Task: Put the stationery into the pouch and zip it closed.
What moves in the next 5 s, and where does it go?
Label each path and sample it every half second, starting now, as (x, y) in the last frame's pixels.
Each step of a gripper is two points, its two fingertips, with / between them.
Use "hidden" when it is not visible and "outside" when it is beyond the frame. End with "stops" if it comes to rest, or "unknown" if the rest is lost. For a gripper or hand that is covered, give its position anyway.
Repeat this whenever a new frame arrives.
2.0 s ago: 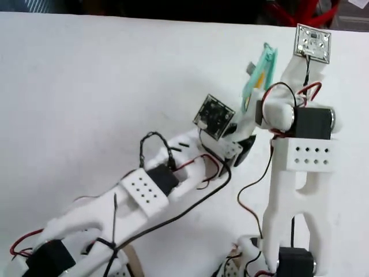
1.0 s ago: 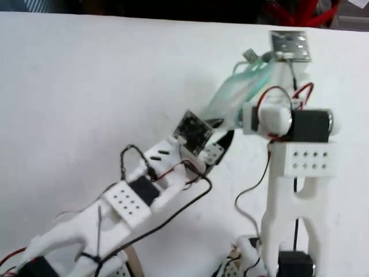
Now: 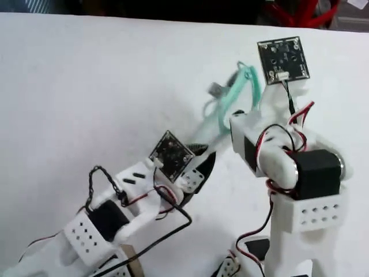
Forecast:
clear zipper pouch with mint trim: (224, 113) (213, 109) (207, 106) (208, 105) (210, 110) (205, 107) (203, 108) (208, 128) (212, 144) stops
yellow pen: hidden (227, 117) hidden hidden hidden hidden (204, 111) hidden hidden hidden hidden
left gripper: (209, 145)/(216, 151) (205, 141)/(231, 158) (203, 128)/(228, 144) (206, 118)/(223, 136) (204, 119)/(217, 132) (190, 110)/(207, 116) (184, 110)/(200, 112) (192, 136)/(202, 143) (199, 157)/(203, 168) stops
right gripper: (239, 111)/(251, 108) (234, 113)/(245, 110) (222, 106)/(233, 104) (219, 108)/(231, 105) (217, 115)/(234, 108) (216, 130)/(252, 109) (241, 125)/(289, 105) (264, 121)/(291, 113) (278, 114)/(288, 116) (253, 98)/(269, 100) (238, 117)/(254, 117)

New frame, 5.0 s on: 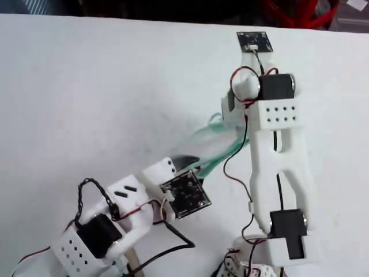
clear zipper pouch with mint trim: (212, 144) (213, 144) (211, 136) (205, 129) (191, 124) (184, 119) (181, 115) (178, 111) (191, 130) (188, 151) (172, 166)
left gripper: (200, 158)/(204, 170) (199, 155)/(204, 167) (192, 147)/(199, 156) (186, 141)/(195, 149) (178, 140)/(187, 148) (174, 138)/(182, 145) (172, 134)/(181, 140) (171, 130)/(179, 135) (178, 145)/(183, 152) (177, 164)/(180, 173) (163, 177)/(163, 189)
right gripper: (238, 118)/(253, 118) (245, 106)/(256, 107) (236, 101)/(244, 101) (205, 104)/(212, 103) (172, 104)/(180, 102) (184, 99)/(195, 93) (217, 91)/(234, 81) (251, 83)/(272, 68) (275, 128)/(297, 102) (255, 168)/(269, 138) (234, 164)/(243, 135)

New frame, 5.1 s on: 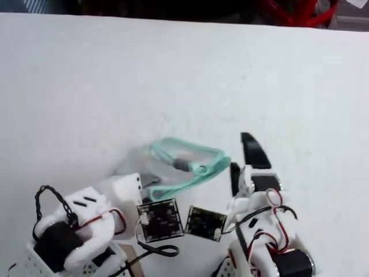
clear zipper pouch with mint trim: (170, 168) (171, 168) (176, 162) (164, 154) (151, 147) (146, 199) (145, 199) (143, 199) (146, 201) (151, 204) (154, 193)
yellow pen: hidden (191, 155) (190, 157) hidden hidden (154, 190) (154, 190) (154, 190) (155, 196) (154, 200) (158, 185)
left gripper: (160, 179)/(161, 191) (160, 179)/(161, 192) (155, 168)/(158, 184) (137, 152)/(156, 174) (119, 136)/(153, 164) (133, 138)/(161, 158) (98, 155)/(126, 173) (116, 171)/(137, 191) (131, 180)/(145, 195) (143, 187)/(152, 199) (147, 153)/(154, 160)
right gripper: (232, 162)/(242, 132) (214, 168)/(216, 144) (216, 179)/(219, 165) (212, 172)/(216, 163) (209, 166)/(213, 161) (208, 162)/(212, 159) (187, 189)/(199, 166) (186, 190)/(195, 170) (185, 186)/(194, 167) (189, 181)/(198, 161) (188, 177)/(199, 158)

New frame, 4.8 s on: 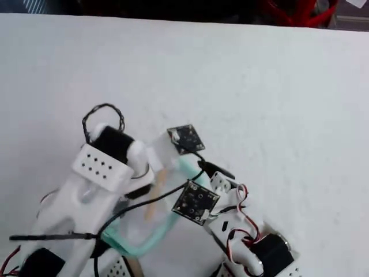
clear zipper pouch with mint trim: (153, 203) (154, 177) (158, 164) (158, 163) (160, 154) (161, 144) (156, 140) (155, 136) (153, 131) (164, 124) (184, 119)
yellow pen: (156, 194) (162, 172) (168, 160) hidden hidden hidden hidden hidden hidden hidden hidden
left gripper: (146, 177)/(153, 185) (148, 116)/(155, 122) (151, 85)/(158, 90) (153, 78)/(160, 82) (139, 61)/(145, 65) (109, 44)/(115, 47) (83, 43)/(89, 46) (73, 44)/(79, 47) (62, 46)/(69, 49) (51, 55)/(68, 58) (48, 69)/(74, 74)
right gripper: (189, 181)/(198, 161) (188, 171)/(201, 154) (177, 184)/(199, 153) (155, 190)/(180, 152) (157, 170)/(174, 148) (168, 155)/(178, 148) (167, 154)/(175, 147) (166, 149)/(174, 141) (165, 143)/(173, 136) (175, 136)/(185, 130) (188, 127)/(199, 122)

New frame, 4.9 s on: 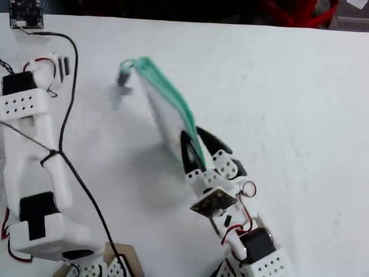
clear zipper pouch with mint trim: (172, 118) (234, 122) (195, 158) (188, 185) (186, 191) (185, 191) (183, 188) (183, 179) (194, 159) (201, 148) (201, 148)
yellow pen: hidden (253, 134) (211, 166) (201, 180) (200, 190) (201, 193) (198, 189) (194, 180) (202, 160) (207, 148) (207, 148)
dark grey pen: hidden (236, 114) hidden (199, 174) (199, 176) (199, 178) (196, 174) (191, 165) (198, 145) (201, 132) (201, 132)
green and white glue stick: hidden hidden hidden (226, 173) (221, 174) (219, 174) (216, 171) (212, 162) (218, 138) (221, 124) (221, 124)
left gripper: (42, 61)/(67, 66) (73, 102)/(100, 108) (89, 119)/(114, 127) (92, 125)/(118, 134) (98, 134)/(124, 149) (103, 138)/(129, 155) (107, 139)/(129, 155) (109, 138)/(127, 153) (108, 116)/(130, 129) (80, 73)/(114, 84) (24, 74)/(71, 74)
right gripper: (183, 130)/(195, 126) (207, 115)/(215, 107) (166, 155)/(169, 146) (182, 186)/(190, 153) (218, 194)/(235, 170) (240, 193)/(258, 183) (239, 187)/(256, 182) (231, 173)/(249, 168) (232, 133)/(251, 129) (239, 99)/(256, 94) (268, 112)/(276, 108)

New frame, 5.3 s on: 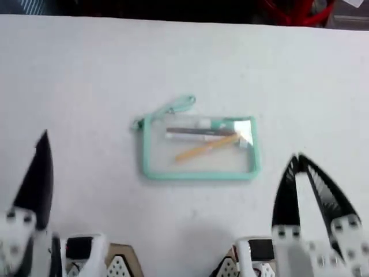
left gripper: (0, 144)/(46, 130) (17, 185)/(70, 179) (51, 175)/(93, 172) (84, 164)/(116, 164) (98, 171)/(108, 172) stops
right gripper: (295, 154)/(301, 153) (306, 265)/(313, 264) (278, 225)/(286, 224) (251, 185)/(259, 185) (239, 191)/(247, 189) (242, 193)/(249, 191) stops

